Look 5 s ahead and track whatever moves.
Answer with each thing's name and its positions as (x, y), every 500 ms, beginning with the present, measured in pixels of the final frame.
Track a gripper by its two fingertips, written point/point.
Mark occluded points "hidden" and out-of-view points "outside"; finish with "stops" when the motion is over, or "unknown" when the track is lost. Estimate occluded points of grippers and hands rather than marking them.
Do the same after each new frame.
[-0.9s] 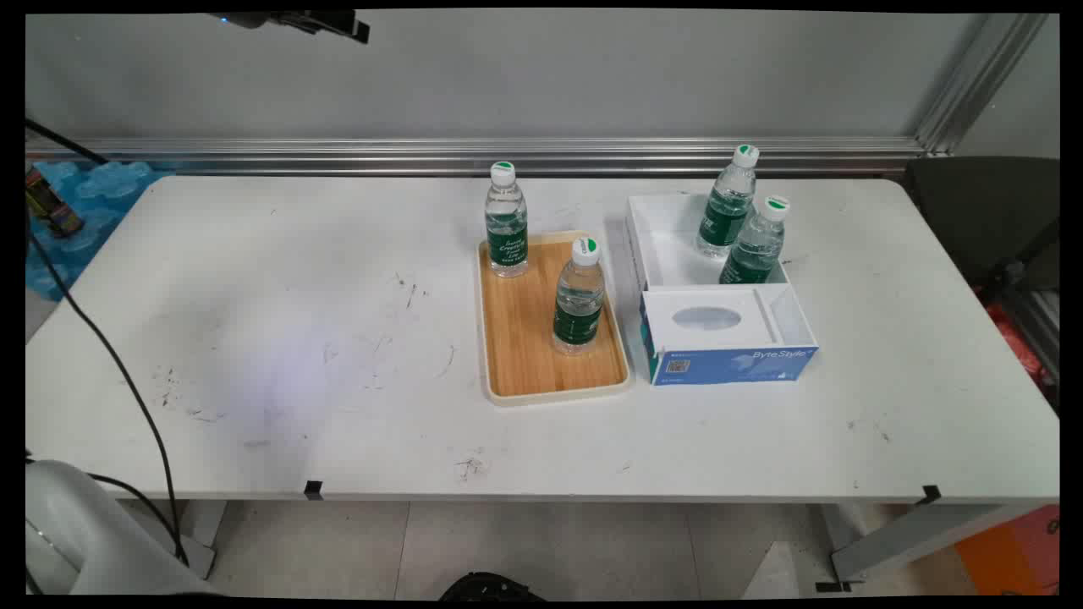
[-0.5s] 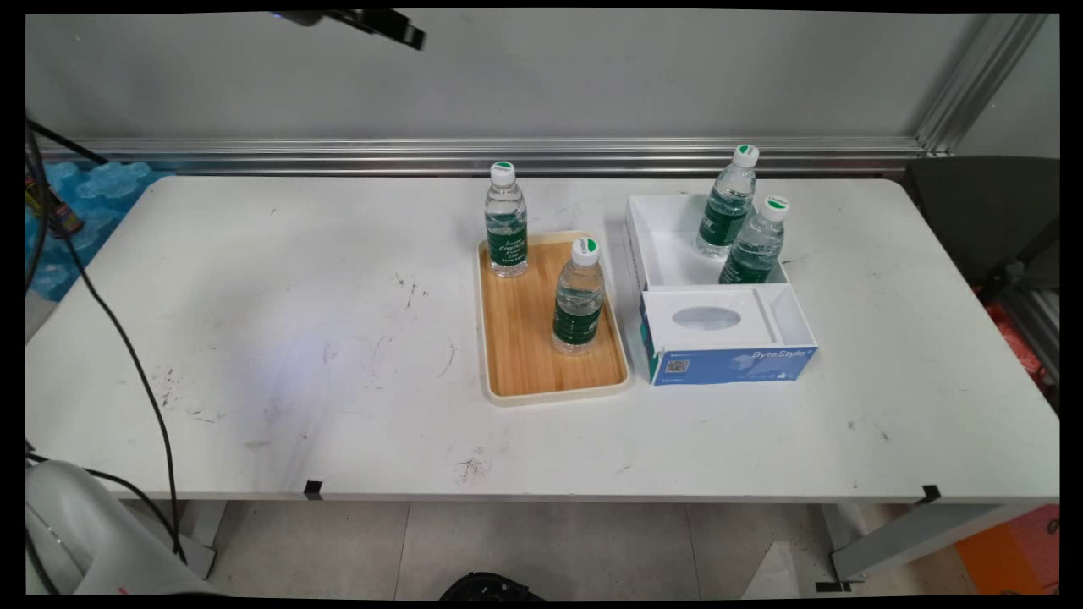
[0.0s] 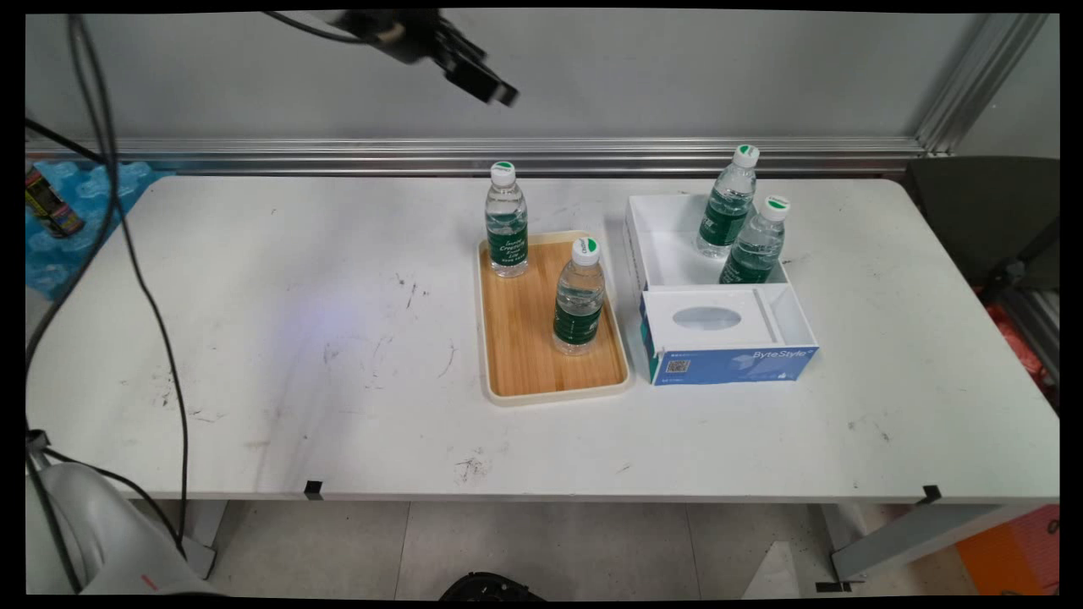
water bottle with green label: (728, 203) (728, 203) (728, 203) (728, 203) (728, 203) (728, 203) (730, 201) (731, 186) (722, 149) (696, 106) (631, 106)
black robot gripper: (509, 102)/(516, 91) (582, 144)/(580, 110) (644, 178)/(635, 131) (680, 195)/(672, 150) (708, 207)/(699, 164) (728, 214)/(720, 174) (739, 211)/(734, 182) (744, 196)/(740, 172) (735, 160)/(732, 137) (713, 120)/(710, 98) (647, 120)/(646, 97)

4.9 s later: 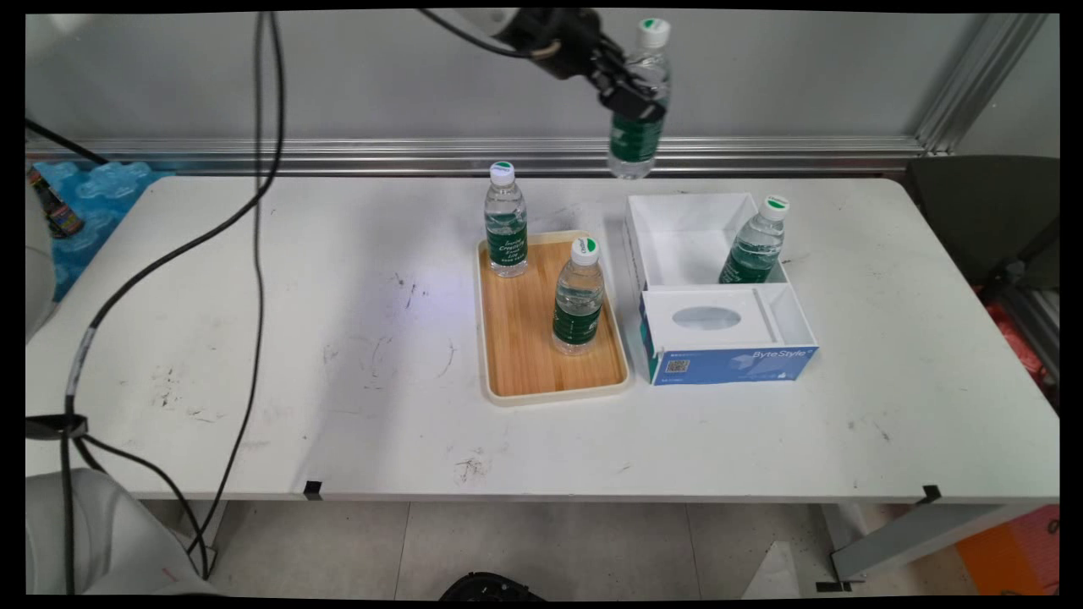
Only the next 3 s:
water bottle with green label: (640, 102) (571, 135) (566, 164) (567, 190) (573, 210) (575, 224) (577, 232)
black robot gripper: (657, 115)/(655, 93) (585, 150)/(585, 126) (578, 177)/(579, 153) (579, 202)/(580, 179) (582, 224)/(584, 200) (583, 237)/(586, 212) (584, 245)/(587, 220)

